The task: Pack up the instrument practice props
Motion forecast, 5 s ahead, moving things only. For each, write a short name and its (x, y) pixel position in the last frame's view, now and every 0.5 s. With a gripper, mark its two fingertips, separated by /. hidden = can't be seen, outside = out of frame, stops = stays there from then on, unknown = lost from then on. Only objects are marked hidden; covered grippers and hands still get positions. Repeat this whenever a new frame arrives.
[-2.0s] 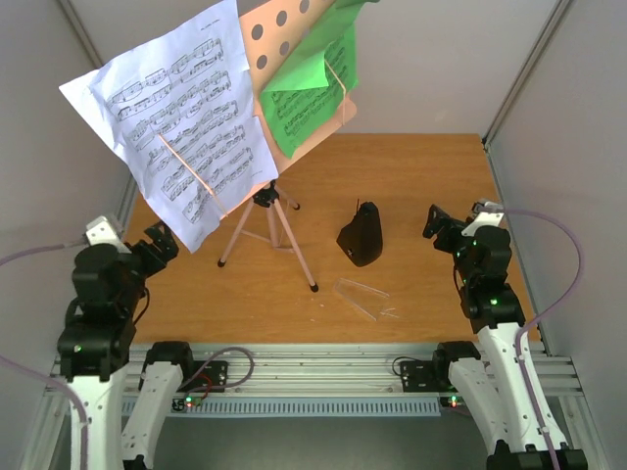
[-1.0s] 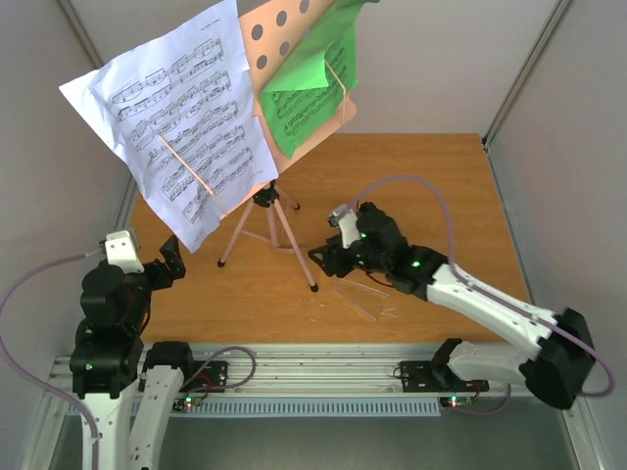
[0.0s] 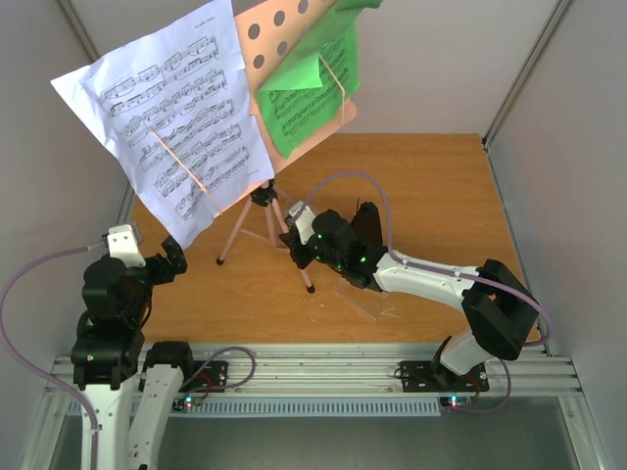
pink music stand with sheet music: (260, 141) (249, 124) (231, 105) (229, 102) stops
black metronome: (362, 236) (362, 236) (362, 236) (362, 236) (362, 236) (362, 236) (362, 236) (362, 236) (347, 241) (319, 253) (301, 279)
robot's left gripper: (133, 242)/(177, 233) (133, 242)/(177, 233) (133, 242)/(177, 233) (133, 242)/(177, 233) (133, 242)/(177, 233) (134, 242)/(178, 233) (135, 242)/(178, 233) (135, 242)/(179, 233) (135, 242)/(179, 233) (140, 241)/(182, 233) (161, 237)/(200, 235)
robot's right gripper: (282, 235)/(285, 231) (272, 217)/(275, 213) (254, 189)/(257, 186) (245, 186)/(256, 175) (272, 217)/(296, 189) (363, 219)/(400, 212) (355, 221)/(388, 219) (353, 210)/(381, 208) (360, 211)/(380, 208) (321, 236)/(331, 224) (295, 269)/(300, 247)

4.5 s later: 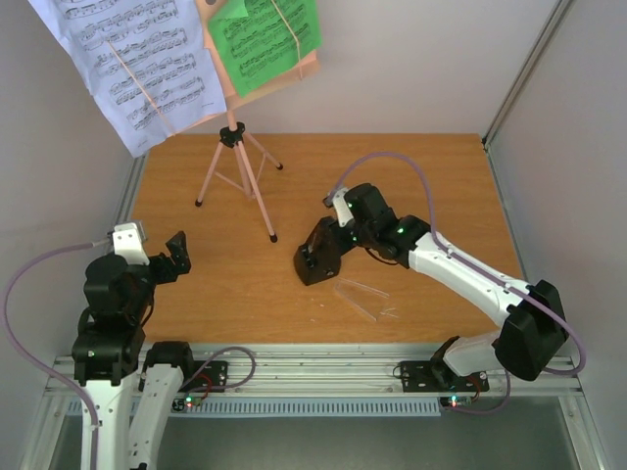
black metronome: (319, 253) (301, 279) (301, 279) (301, 279) (299, 280) (301, 288) (304, 293) stops
robot's left gripper: (139, 241)/(182, 233) (160, 237)/(200, 235) (209, 245)/(233, 241) (256, 263)/(271, 258) (277, 265)/(286, 263) (276, 269)/(285, 268) (256, 260)/(272, 264) (265, 248)/(281, 252) (283, 262)/(301, 267) (288, 259)/(303, 263) (290, 258)/(303, 262)
robot's right gripper: (322, 235)/(332, 223) (295, 268)/(300, 247) (320, 262)/(336, 232) (333, 277)/(349, 266) (321, 279)/(336, 270) (316, 270)/(332, 261) (326, 271)/(346, 252) (316, 300)/(330, 266) (308, 308)/(321, 271) (304, 299)/(320, 267) (302, 293)/(317, 265)

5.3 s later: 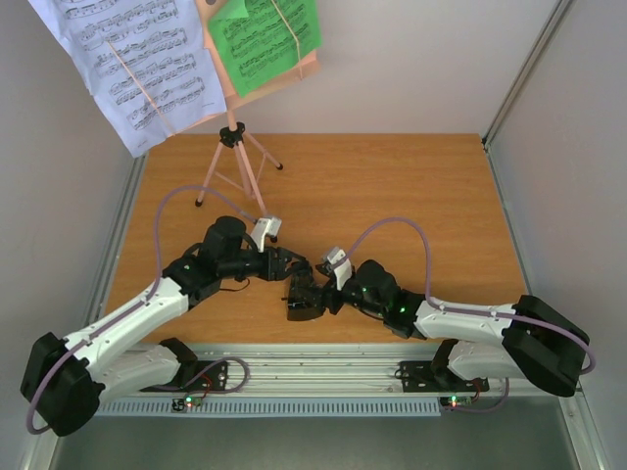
black metronome: (304, 293) (304, 293) (304, 293) (303, 293) (299, 293) (291, 295) stops
robot's left gripper: (292, 257)/(305, 260) (297, 255)/(309, 257) (270, 248)/(292, 252) (281, 263)/(299, 263) (287, 265)/(304, 266) (289, 263)/(307, 264) (267, 258)/(293, 262) (261, 238)/(289, 248) (245, 226)/(278, 242) (244, 229)/(277, 246) (245, 230)/(278, 247)
robot's right gripper: (300, 292)/(314, 265) (300, 294)/(318, 262) (332, 283)/(358, 254) (335, 298)/(350, 283) (318, 300)/(332, 286) (307, 309)/(324, 289) (311, 304)/(334, 274) (296, 293)/(316, 256) (281, 299)/(296, 260) (278, 289)/(296, 252) (279, 289)/(298, 253)

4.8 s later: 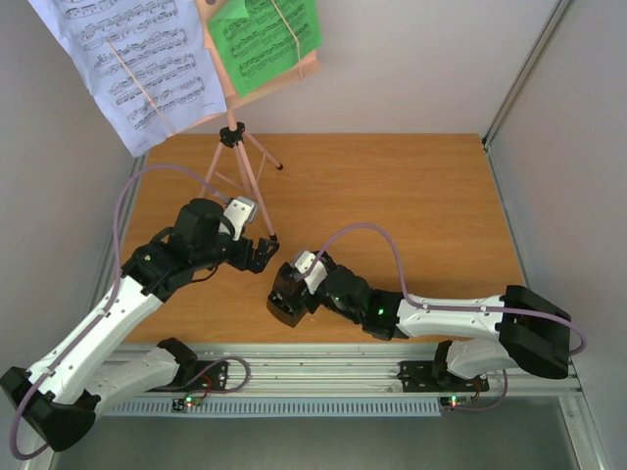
robot's left gripper: (244, 229)/(277, 246) (247, 232)/(280, 248) (265, 243)/(291, 260) (277, 254)/(295, 267) (280, 258)/(296, 270) (282, 260)/(296, 271) (282, 260)/(296, 270) (283, 261)/(296, 271) (282, 260)/(297, 272) (260, 241)/(286, 261) (261, 265)/(285, 285)
robot's right gripper: (278, 288)/(297, 252) (279, 289)/(299, 254) (284, 291)/(302, 258) (286, 290)/(304, 259) (288, 288)/(303, 263) (290, 286)/(302, 265) (291, 285)/(302, 266) (290, 284)/(302, 264) (289, 287)/(304, 262) (298, 296)/(317, 258) (348, 271)/(379, 243)

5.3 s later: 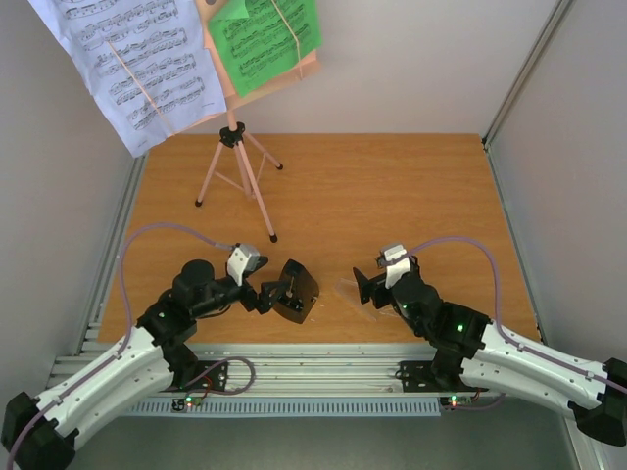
robot's left gripper: (268, 260)/(290, 283) (277, 269)/(296, 293) (278, 273)/(296, 293) (279, 274)/(294, 290) (280, 276)/(293, 289) (281, 277)/(292, 288) (277, 271)/(294, 288) (268, 283)/(287, 298) (264, 295)/(284, 306) (271, 297)/(288, 307) (275, 296)/(290, 307)
robot's right gripper: (357, 273)/(390, 249) (353, 274)/(385, 250) (352, 272)/(385, 249) (353, 272)/(385, 249) (353, 272)/(385, 249) (353, 272)/(385, 249) (353, 270)/(386, 247) (335, 290)/(355, 270) (311, 305)/(325, 288) (303, 307)/(320, 285) (304, 305)/(320, 285)

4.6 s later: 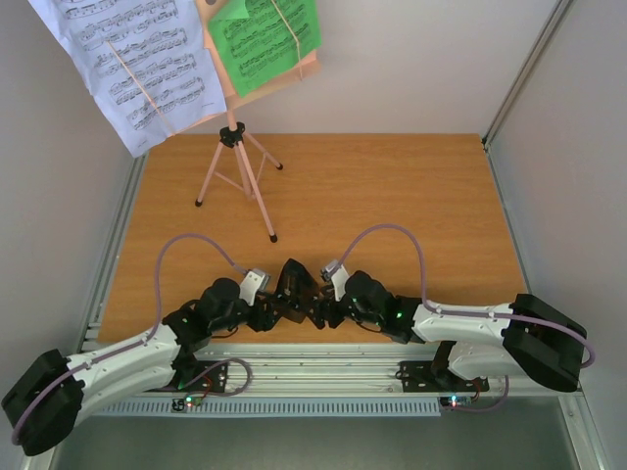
black metronome: (296, 292) (299, 289) (302, 279) (303, 274) stops
clear plastic metronome cover: hidden hidden hidden hidden (363, 298) (363, 298) (363, 298) (360, 301) (353, 305) (353, 305) (359, 296)
robot's left gripper: (272, 296)/(289, 307) (276, 297)/(291, 308) (281, 296)/(295, 307) (278, 286)/(296, 297) (251, 276)/(276, 284) (246, 277)/(273, 284) (248, 278)/(274, 286) (247, 280)/(274, 288) (247, 280)/(274, 288) (246, 281)/(273, 288) (242, 280)/(270, 286)
robot's right gripper: (301, 310)/(318, 286) (306, 300)/(321, 283) (312, 289)/(325, 275) (316, 282)/(330, 267) (347, 280)/(369, 264) (363, 292)/(384, 282) (359, 292)/(379, 283) (350, 303)/(369, 294) (352, 310)/(365, 303) (360, 307)/(362, 305) (368, 302)/(368, 302)

